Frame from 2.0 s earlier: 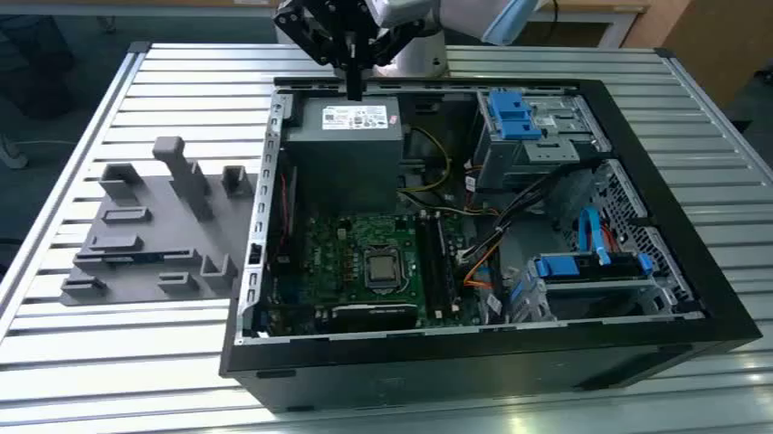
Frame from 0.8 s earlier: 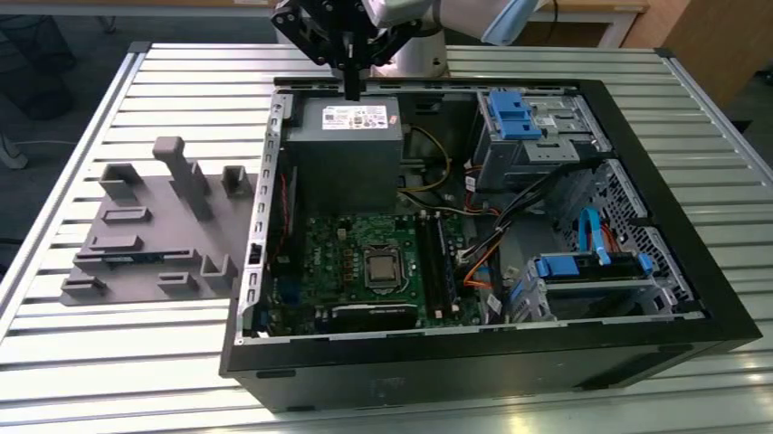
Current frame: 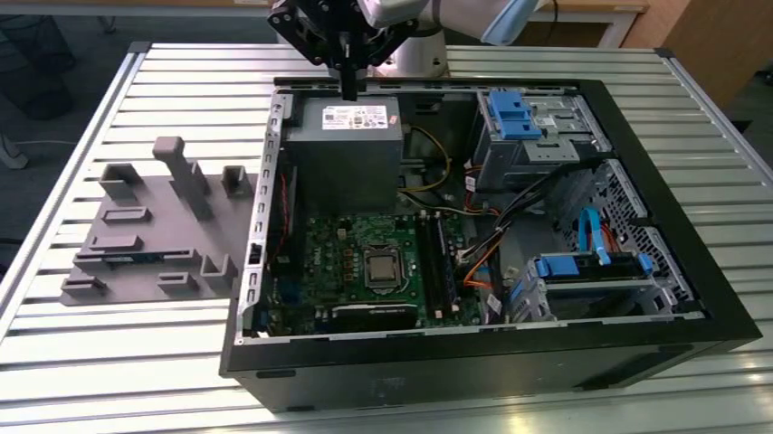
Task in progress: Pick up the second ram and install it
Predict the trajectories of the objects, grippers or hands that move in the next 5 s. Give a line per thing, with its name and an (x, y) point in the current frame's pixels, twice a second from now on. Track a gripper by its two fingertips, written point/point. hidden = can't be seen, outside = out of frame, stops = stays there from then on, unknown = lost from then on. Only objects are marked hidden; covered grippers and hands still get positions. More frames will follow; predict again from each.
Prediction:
gripper: (349, 97)/(348, 97) (347, 97)/(347, 97) (344, 98)/(344, 98) (342, 98)/(342, 98) (340, 98)/(339, 98) (337, 98)/(336, 98) (332, 98)/(332, 98) (328, 98)/(327, 98) (324, 98)/(323, 98) (320, 98)/(319, 98) (317, 98)/(316, 98)

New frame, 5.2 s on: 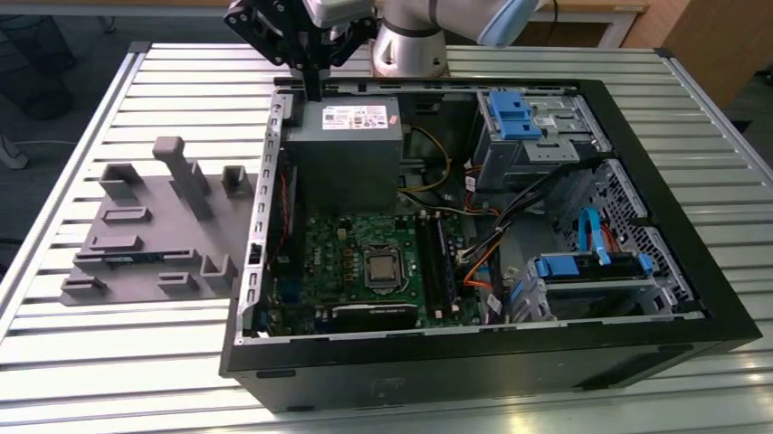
gripper: (315, 98)/(314, 98) (311, 98)/(310, 98) (303, 98)/(302, 98) (296, 98)/(295, 98) (289, 98)/(288, 98) (281, 98)/(281, 98) (270, 99)/(270, 99) (257, 99)/(257, 99) (246, 99)/(245, 99) (235, 99)/(235, 99) (226, 99)/(225, 99)

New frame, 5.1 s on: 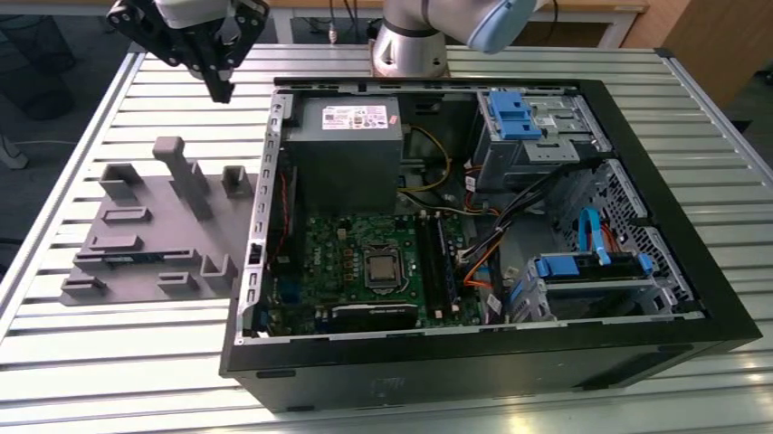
gripper: (224, 99)/(223, 99) (215, 99)/(215, 99) (207, 100)/(207, 100) (200, 100)/(199, 100) (192, 100)/(191, 100) (183, 100)/(183, 100) (175, 100)/(174, 100) (166, 100)/(166, 100) (156, 101)/(155, 101) (147, 102)/(147, 102) (142, 104)/(141, 104)

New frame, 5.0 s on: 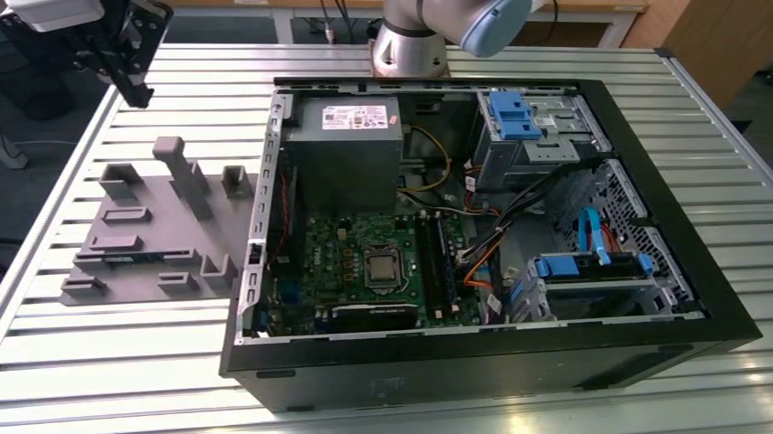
gripper: (142, 104)/(141, 104) (139, 106)/(139, 106) (135, 108)/(134, 108) (121, 112)/(120, 112) (106, 116)/(105, 116) (90, 121)/(89, 121) (73, 126)/(72, 126) (55, 129)/(54, 129) stops

